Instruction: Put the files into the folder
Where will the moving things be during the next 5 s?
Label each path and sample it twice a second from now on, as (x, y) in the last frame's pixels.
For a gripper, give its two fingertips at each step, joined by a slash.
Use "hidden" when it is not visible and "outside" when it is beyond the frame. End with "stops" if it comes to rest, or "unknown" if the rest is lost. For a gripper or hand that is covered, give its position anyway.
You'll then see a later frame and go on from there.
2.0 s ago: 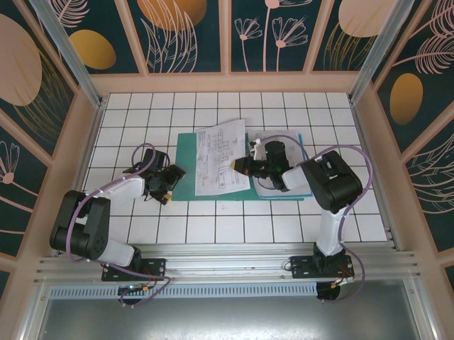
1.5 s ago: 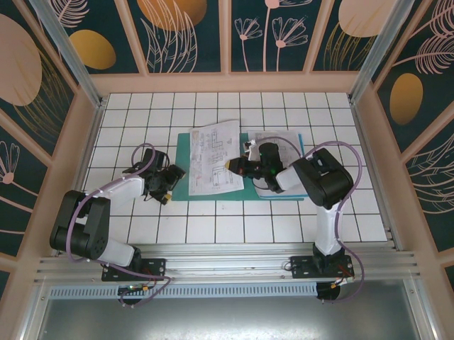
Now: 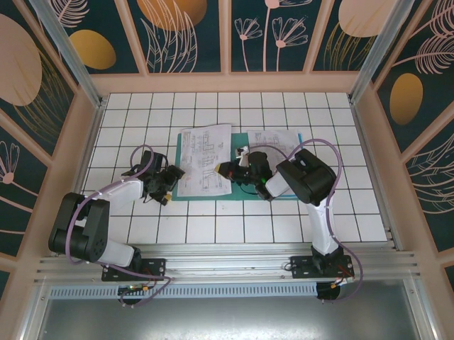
robot's left gripper: (171, 195)/(182, 177) (171, 195)/(182, 177) (172, 195)/(182, 177) (172, 195)/(182, 177) (173, 188)/(184, 170) (190, 180)/(201, 163) (190, 184)/(201, 167) (193, 188)/(205, 172) (195, 189)/(206, 173) stops
robot's right gripper: (216, 169)/(216, 169) (215, 171)/(215, 171) (214, 172)/(214, 172) (213, 174)/(213, 174) (208, 165)/(218, 174) (217, 164)/(230, 176) (229, 154)/(243, 165) (234, 156)/(247, 168) (235, 159)/(248, 171) stops

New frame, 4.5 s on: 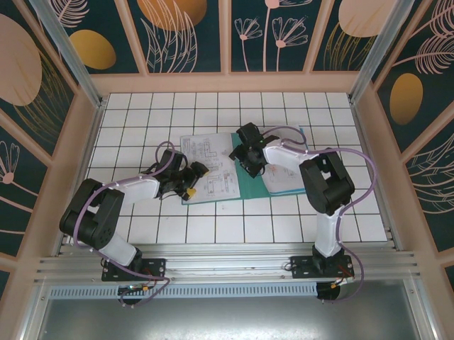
robot's left gripper: (195, 190)/(207, 174) (195, 191)/(206, 175) (195, 192)/(206, 176) (194, 192)/(206, 176) (194, 192)/(205, 176) (193, 192)/(205, 176) (193, 192)/(205, 176) (193, 179)/(206, 165) (248, 175)/(256, 168) (261, 191)/(268, 184) (264, 191)/(270, 186)
robot's right gripper: (236, 159)/(249, 171) (237, 161)/(250, 172) (236, 158)/(250, 169) (246, 147)/(261, 159) (230, 158)/(242, 171) (228, 135)/(237, 148) (227, 124)/(236, 135) (267, 109)/(275, 122) (293, 148)/(301, 161) (285, 154)/(293, 166) (288, 160)/(296, 173)

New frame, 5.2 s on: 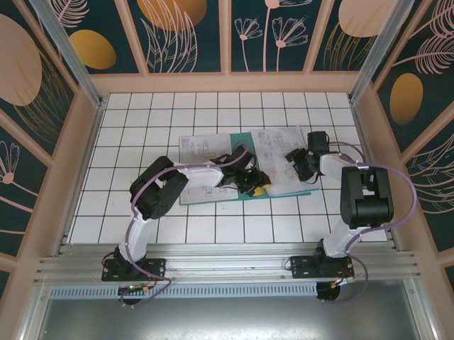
printed papers with blue backing: (285, 161) (286, 162) (286, 163) (287, 163) (283, 163) (278, 163) stops
robot's left gripper: (264, 191)/(270, 186) (265, 190)/(270, 186) (267, 189)/(268, 188) (266, 189)/(267, 189) (259, 189)/(259, 189) (257, 188)/(257, 187) (253, 188)/(253, 188) (250, 190)/(253, 187) (246, 189)/(249, 186) (246, 188)/(249, 185) (243, 185)/(247, 182)
robot's right gripper: (288, 160)/(296, 173) (289, 161)/(297, 174) (290, 162)/(297, 175) (292, 161)/(301, 175) (293, 150)/(302, 164) (291, 150)/(300, 163) (282, 156)/(291, 170) (280, 161)/(289, 174) (280, 156)/(289, 170) (279, 161)/(287, 175) (277, 162)/(285, 175)

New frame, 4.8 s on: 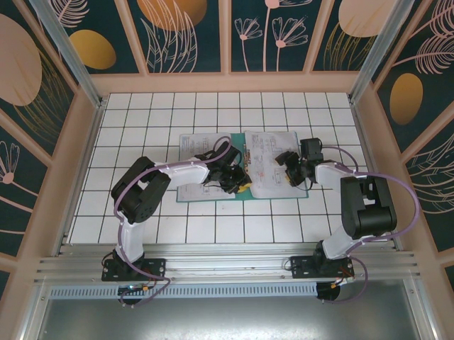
robot's left gripper: (246, 187)/(249, 184) (235, 173)/(238, 170) (227, 167)/(230, 164) (215, 180)/(218, 177) stops
robot's right gripper: (278, 162)/(286, 176) (272, 152)/(282, 165) (252, 138)/(262, 148) (239, 133)/(250, 142) (237, 135)/(248, 143) (235, 135)/(246, 144) (234, 136)/(245, 145) (232, 134)/(243, 142) (230, 131)/(241, 138) (235, 132)/(247, 140) (236, 135)/(248, 142)

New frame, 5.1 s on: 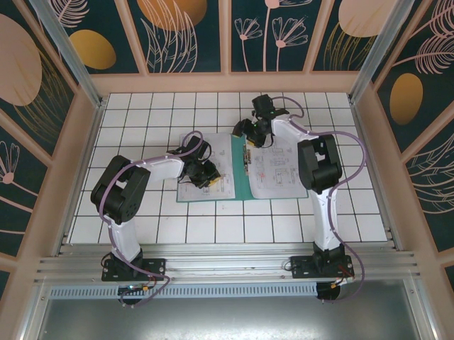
white printed sheet: (206, 166) (206, 166) (206, 166) (206, 166) (206, 166) (210, 168) (215, 171) (225, 172) (228, 172) stops
printed papers with blue backing: (277, 165) (277, 165) (278, 165) (278, 165) (277, 165) (280, 163) (282, 160) (286, 152) stops
teal folder with metal clip: (240, 166) (240, 166) (240, 166) (240, 166) (240, 166) (244, 166) (248, 166) (256, 163) stops
robot's left gripper: (215, 181)/(217, 178) (215, 181)/(217, 178) (215, 181)/(218, 178) (215, 181)/(217, 178) (215, 181)/(217, 179) (215, 181)/(217, 179) (222, 184)/(225, 182) (243, 182)/(246, 180) stops
robot's right gripper: (236, 135)/(248, 142) (234, 138)/(246, 145) (232, 139)/(245, 146) (230, 135)/(243, 142) (229, 142)/(241, 149) (233, 146)/(245, 153) (268, 150)/(276, 161) (270, 154)/(274, 166) (265, 147)/(269, 157) (265, 152)/(268, 159) (266, 154)/(268, 159)

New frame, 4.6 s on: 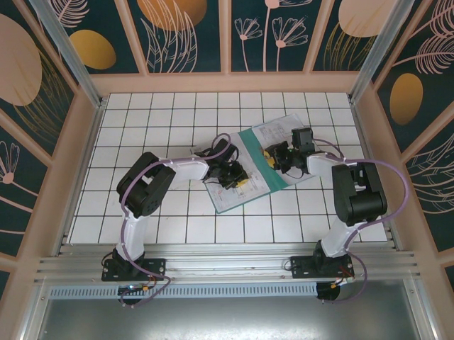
robot's left gripper: (244, 182)/(246, 180) (244, 182)/(246, 180) (244, 182)/(246, 180) (240, 178)/(245, 175) (235, 188)/(239, 186) (234, 189)/(237, 187) stops
robot's right gripper: (265, 153)/(268, 160) (266, 155)/(267, 159) (266, 156)/(267, 157) (267, 158)/(267, 158) (268, 159)/(268, 160) (270, 164)/(270, 164) (270, 165)/(270, 165) stops

